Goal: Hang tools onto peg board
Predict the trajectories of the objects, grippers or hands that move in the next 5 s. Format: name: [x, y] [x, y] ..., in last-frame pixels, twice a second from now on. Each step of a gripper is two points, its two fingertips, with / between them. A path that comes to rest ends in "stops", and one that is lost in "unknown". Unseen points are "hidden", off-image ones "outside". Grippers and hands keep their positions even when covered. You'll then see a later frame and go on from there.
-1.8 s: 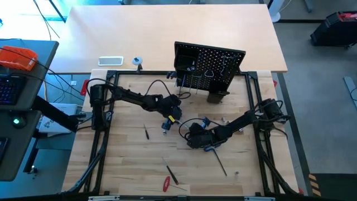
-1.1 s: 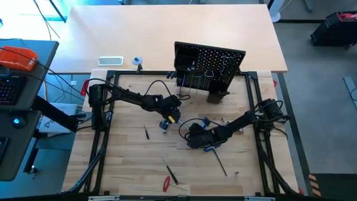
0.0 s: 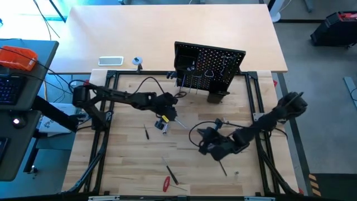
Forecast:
silver wrench: [178, 122] [178, 111] [183, 101] [185, 97] [185, 97] [185, 97] [184, 98] [183, 99] hidden hidden [186, 135]
robot's left gripper: [177, 117]/[175, 120] [178, 108]/[177, 109] [173, 108]/[173, 108] [173, 105]/[173, 105] [179, 101]/[181, 107] [181, 94]/[184, 99] [179, 95]/[183, 100] [178, 103]/[179, 105] [181, 124]/[181, 125] [180, 135]/[179, 135] [179, 134]/[179, 134]
robot's right gripper: [197, 131]/[197, 130] [210, 129]/[214, 125] [210, 130]/[214, 126] [202, 129]/[206, 125] [194, 126]/[198, 123] [195, 126]/[199, 123] [196, 130]/[200, 126] [196, 132]/[200, 128] [197, 134]/[201, 130] [198, 139]/[201, 134] [197, 138]/[200, 133]

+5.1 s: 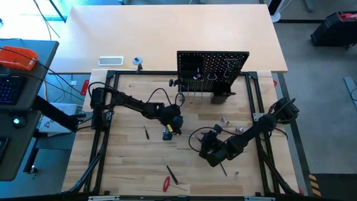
silver wrench: [186, 135] [185, 129] [185, 129] [185, 129] [185, 129] [185, 129] [185, 129] [182, 138] [182, 142] [183, 143] [184, 144]
robot's left gripper: [180, 133]/[180, 133] [181, 127]/[181, 127] [181, 121]/[181, 122] [176, 134]/[176, 134] [177, 145]/[177, 145] [178, 144]/[176, 149] [172, 135]/[171, 142] [177, 130]/[175, 137] [181, 141]/[178, 148] [179, 144]/[179, 144] [180, 145]/[179, 145]
robot's right gripper: [197, 138]/[200, 133] [197, 138]/[200, 134] [198, 139]/[200, 134] [198, 142]/[201, 137] [194, 141]/[197, 136] [189, 134]/[192, 129] [189, 133]/[192, 129] [189, 144]/[189, 143] [185, 144]/[185, 144] [186, 144]/[186, 144] [189, 144]/[189, 142]

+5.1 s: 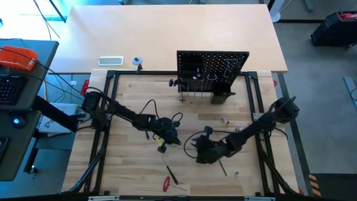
silver wrench: [185, 145] [186, 126] [186, 116] [184, 111] [182, 104] [184, 107] [186, 111] [208, 118] [219, 121] stops
robot's left gripper: [180, 144]/[180, 144] [184, 125]/[184, 126] [183, 114]/[183, 115] [181, 109]/[181, 110] [179, 105]/[179, 105] [179, 105]/[179, 105] [178, 107]/[180, 112] [178, 114]/[179, 118] [180, 126]/[179, 131] [181, 132]/[181, 136] [182, 132]/[181, 137]
robot's right gripper: [191, 144]/[192, 141] [201, 137]/[203, 133] [190, 125]/[193, 122] [187, 111]/[190, 109] [182, 101]/[185, 99] [180, 100]/[180, 99] [186, 103]/[186, 103] [190, 117]/[190, 117] [206, 130]/[206, 129] [214, 134]/[219, 131] [216, 134]/[220, 132]

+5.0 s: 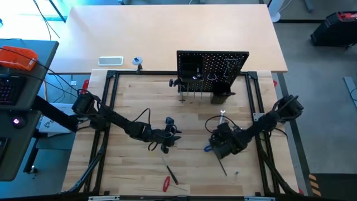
small metal socket: [224, 119] [230, 116] [233, 113] [234, 109] [236, 107] [237, 106] stops
robot's right gripper: [216, 134]/[220, 132] [209, 135]/[210, 135] [215, 135]/[216, 134] [217, 136]/[218, 131] [218, 136]/[218, 131] [205, 138]/[205, 133] [206, 138]/[206, 134] [206, 137]/[206, 133] [200, 140]/[199, 136] [194, 136]/[195, 132] [209, 139]/[210, 137]

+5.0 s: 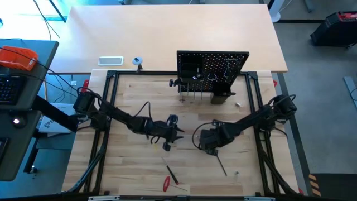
robot's left gripper: [185, 132]/[184, 137] [184, 132]/[183, 136] [184, 133]/[182, 137] [186, 134]/[185, 138] [191, 135]/[191, 138] [190, 135]/[190, 137] stops
robot's right gripper: [209, 139]/[210, 137] [208, 138]/[209, 136] [197, 138]/[198, 135] [200, 138]/[200, 135] [210, 140]/[211, 138] [214, 140]/[215, 137] [217, 137]/[219, 135] [215, 136]/[217, 132] [207, 137]/[208, 131] [205, 138]/[206, 132] [207, 139]/[207, 136]

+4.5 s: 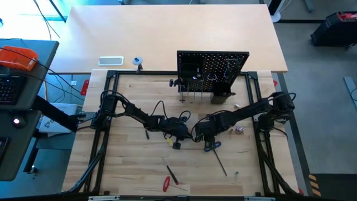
silver wrench: [201, 136] [201, 136] [201, 136] [202, 135] [203, 132] [201, 124] [199, 115] [198, 113] [197, 114] [195, 116] [194, 116]
robot's left gripper: [189, 137]/[189, 138] [190, 137]/[189, 138] [190, 137]/[190, 138] [190, 135]/[189, 136] [182, 124]/[182, 125] [172, 115]/[172, 116] [175, 114]/[175, 115] [182, 115]/[182, 116] [187, 115]/[187, 116] [188, 114]/[188, 115] [190, 109]/[191, 115]
robot's right gripper: [205, 138]/[206, 132] [207, 139]/[207, 136] [208, 138]/[208, 137] [208, 138]/[208, 137] [208, 136]/[209, 135] [205, 127]/[206, 126] [202, 118]/[203, 117] [202, 116]/[203, 115] [199, 116]/[199, 115] [198, 117]/[199, 116] [196, 117]/[196, 116]

